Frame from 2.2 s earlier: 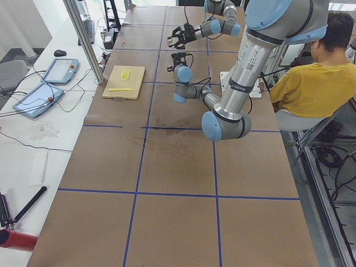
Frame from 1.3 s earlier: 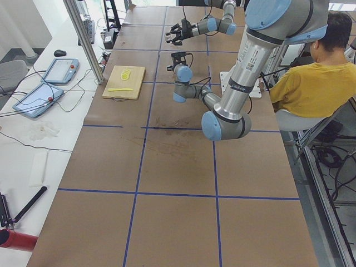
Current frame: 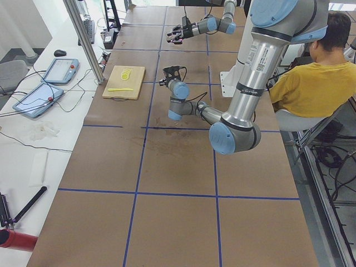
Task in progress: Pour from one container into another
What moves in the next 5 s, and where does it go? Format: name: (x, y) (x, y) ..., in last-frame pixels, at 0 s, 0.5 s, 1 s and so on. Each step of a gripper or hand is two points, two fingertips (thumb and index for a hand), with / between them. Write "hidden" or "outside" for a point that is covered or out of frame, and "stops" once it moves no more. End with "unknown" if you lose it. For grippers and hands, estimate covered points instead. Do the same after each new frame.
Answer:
metal jigger: hidden (166, 91) (168, 95) (170, 103) (173, 109) (175, 112) (177, 115) (178, 118) (177, 122) stops
robot's left gripper: (165, 80)/(168, 80) (164, 91)/(167, 90) (170, 103)/(173, 102) (170, 110)/(173, 108) (171, 113)/(173, 111) (174, 115)/(177, 114) (178, 118)/(180, 116) (175, 122)/(177, 120) (174, 126)/(176, 124) stops

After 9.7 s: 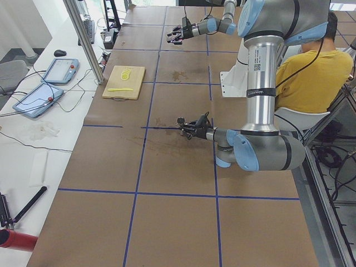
robot's left gripper: (179, 128)/(181, 126) (179, 128)/(181, 126) (179, 129)/(181, 126) (180, 129)/(181, 126) (180, 129)/(181, 126) (180, 129)/(182, 127) (181, 129)/(182, 126) (181, 129)/(183, 126) (181, 130)/(183, 126) (181, 131)/(185, 124) (180, 131)/(188, 120)

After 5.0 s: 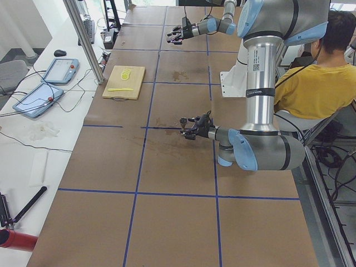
robot's left gripper: (180, 131)/(188, 120) (179, 127)/(186, 115) (178, 120)/(185, 108) (176, 111)/(185, 100) (161, 114)/(173, 107) (146, 132)/(160, 127) (120, 146)/(136, 143) (103, 174)/(121, 168) (128, 189)/(142, 174) (144, 194)/(153, 175) (145, 199)/(151, 178)

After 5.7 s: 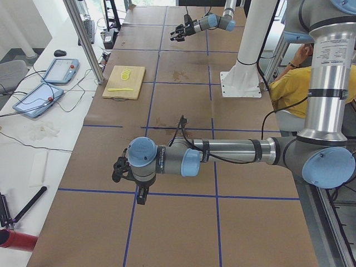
small clear glass cup: (173, 36) (175, 36) (178, 39) (181, 42) (183, 44) stops
human hand: (312, 52)/(311, 45) (312, 52)/(311, 45) (312, 52)/(311, 45) (312, 52)/(311, 45) (312, 52)/(311, 45) (312, 51)/(310, 44) (299, 60)/(300, 55) outside outside outside outside
robot's right gripper: (168, 42)/(168, 37) (171, 41)/(171, 37) (176, 45)/(176, 42) (179, 48)/(178, 45) (179, 50)/(179, 46) (180, 52)/(179, 46) (180, 51)/(179, 45) (177, 45)/(176, 38) (172, 41)/(172, 34) (161, 36)/(160, 29) (157, 21)/(157, 15)

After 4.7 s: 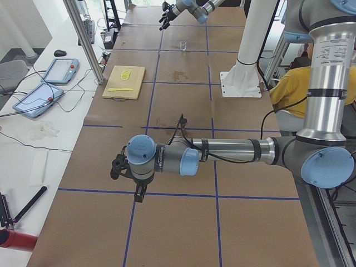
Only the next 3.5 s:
robot's right gripper: (158, 32)/(157, 25) (159, 15)/(158, 9) (170, 10)/(170, 4) (175, 9)/(176, 4) (176, 10)/(177, 5) stops

